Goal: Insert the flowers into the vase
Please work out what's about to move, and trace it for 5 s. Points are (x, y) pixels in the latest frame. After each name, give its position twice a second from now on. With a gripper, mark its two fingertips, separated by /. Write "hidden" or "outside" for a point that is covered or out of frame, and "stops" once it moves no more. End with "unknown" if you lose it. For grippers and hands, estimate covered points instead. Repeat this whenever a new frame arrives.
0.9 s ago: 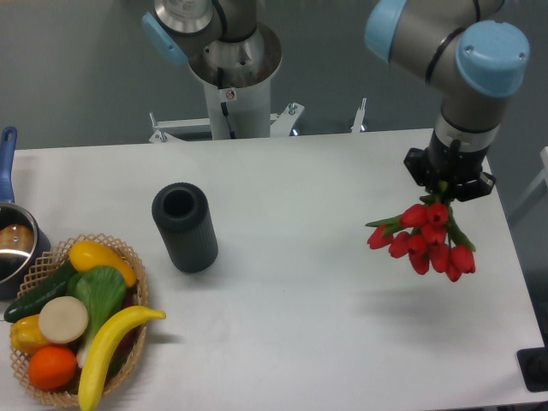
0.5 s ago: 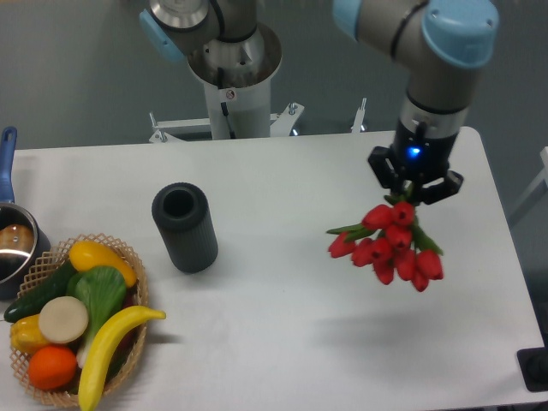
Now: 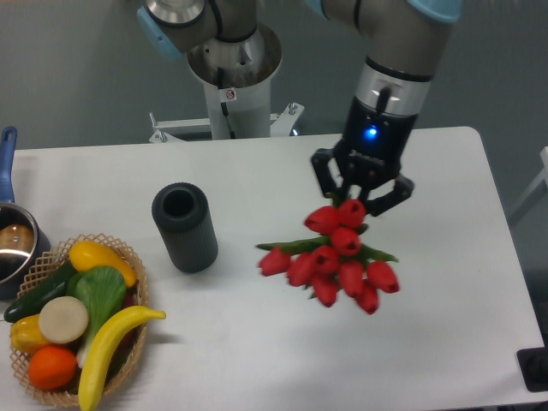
red tulip bouquet: (332, 252) (218, 246) (164, 170) (160, 121) (158, 118) (158, 120) (166, 145) (175, 174) (169, 188) (157, 194) (154, 183)
gripper: (346, 229)/(346, 229) (231, 237)/(231, 237) (170, 168)/(170, 168) (171, 134)/(171, 134) (166, 125)/(166, 125) (167, 132)/(167, 132) (176, 152)/(175, 152) (191, 184)/(187, 181) (184, 195)/(177, 188) (177, 203)/(163, 188) (197, 209)/(161, 172)

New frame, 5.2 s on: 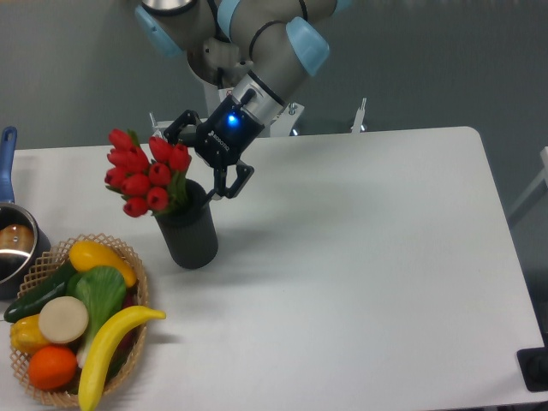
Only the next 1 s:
gripper: (199, 206)/(162, 170) (213, 198)/(174, 165) (284, 180)/(241, 160)

